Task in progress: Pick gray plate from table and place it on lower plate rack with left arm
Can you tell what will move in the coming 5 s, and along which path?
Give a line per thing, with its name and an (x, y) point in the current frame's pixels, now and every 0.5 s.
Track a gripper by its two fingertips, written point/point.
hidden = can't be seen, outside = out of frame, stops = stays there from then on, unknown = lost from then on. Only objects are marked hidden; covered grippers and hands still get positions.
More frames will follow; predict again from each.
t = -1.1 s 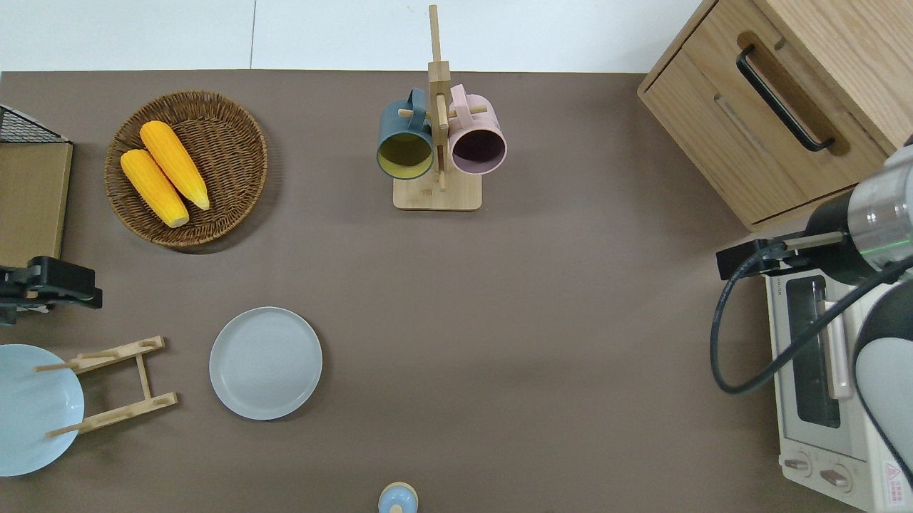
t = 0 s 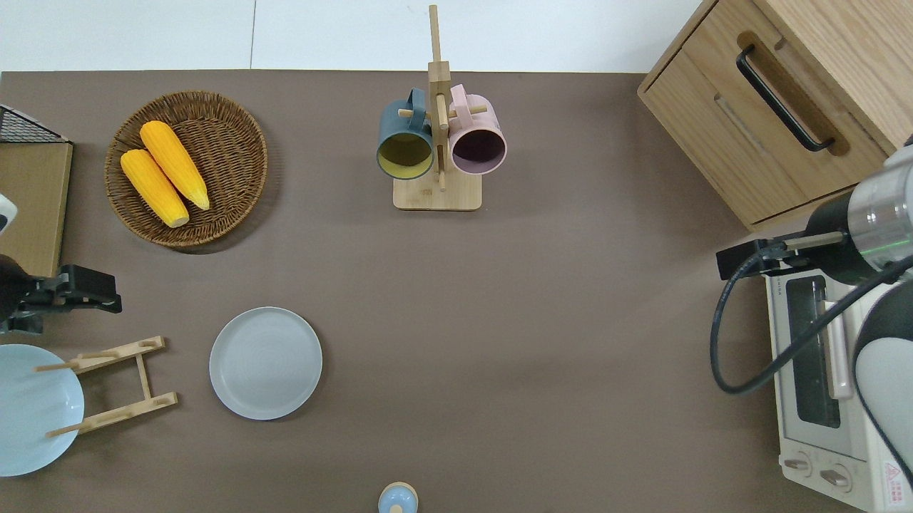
gray plate: (265, 363) (265, 363) (265, 363) (265, 363) (266, 363) (266, 362) (267, 361) (265, 357) (255, 348) (224, 342) (168, 354)
left gripper: (120, 299)/(120, 309) (172, 314)/(172, 326) (220, 333)/(219, 346) (244, 349)/(241, 362) (248, 357)/(244, 369) (242, 357)/(238, 366) (235, 356)/(233, 363) (233, 353)/(230, 360) (220, 344)/(217, 351) (187, 335)/(184, 342) (140, 340)/(138, 347)

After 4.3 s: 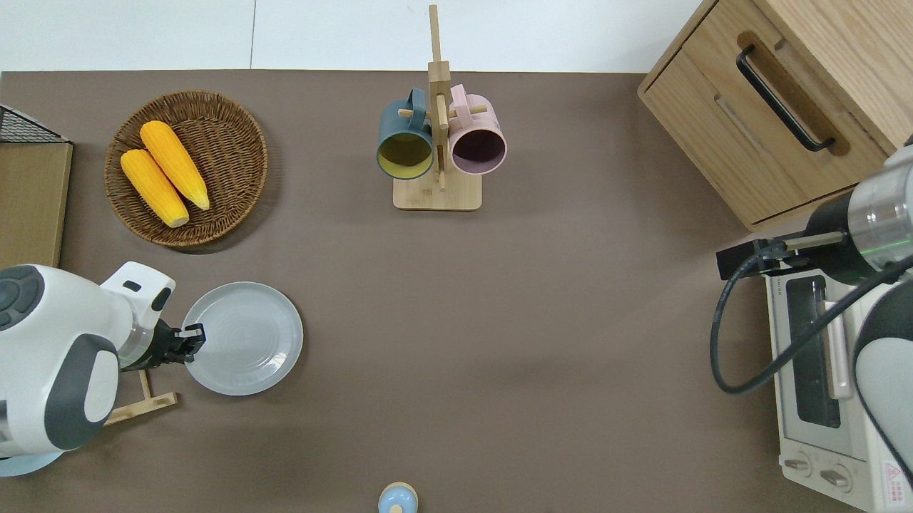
gray plate: (242, 338) (186, 350) (130, 362) (83, 376) (73, 392) (73, 395) (74, 397) (81, 395) (96, 391) (101, 386) (101, 384)
left gripper: (203, 333)/(200, 341) (156, 339)/(153, 346) (109, 344)/(107, 351) (70, 350)/(69, 357) (66, 359)/(66, 366) (71, 359)/(71, 366) (76, 359)/(76, 366) (86, 354)/(86, 362) (102, 349)/(102, 356) (109, 342)/(104, 353) (129, 331)/(119, 346)

